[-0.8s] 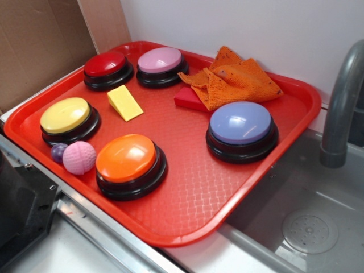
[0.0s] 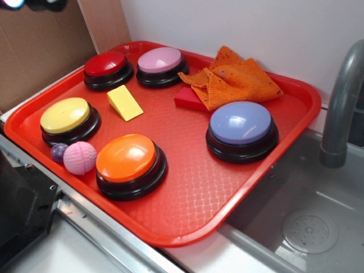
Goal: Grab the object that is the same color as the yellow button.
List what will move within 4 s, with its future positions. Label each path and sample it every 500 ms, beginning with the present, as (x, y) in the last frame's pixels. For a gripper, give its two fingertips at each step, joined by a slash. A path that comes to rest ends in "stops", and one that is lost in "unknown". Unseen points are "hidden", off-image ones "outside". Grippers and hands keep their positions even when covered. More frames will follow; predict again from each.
yellow wedge sponge: (125, 103) (125, 103) (125, 103) (125, 103) (122, 102) (124, 101) (122, 83) (117, 61) (114, 48)
robot's right gripper: (20, 6)/(55, 6) (65, 41)/(108, 31) (100, 69)/(140, 62) (108, 86)/(148, 87) (105, 97)/(144, 95) (109, 101)/(145, 97) (112, 103)/(140, 100) (113, 69)/(143, 66) (120, 43)/(146, 45)

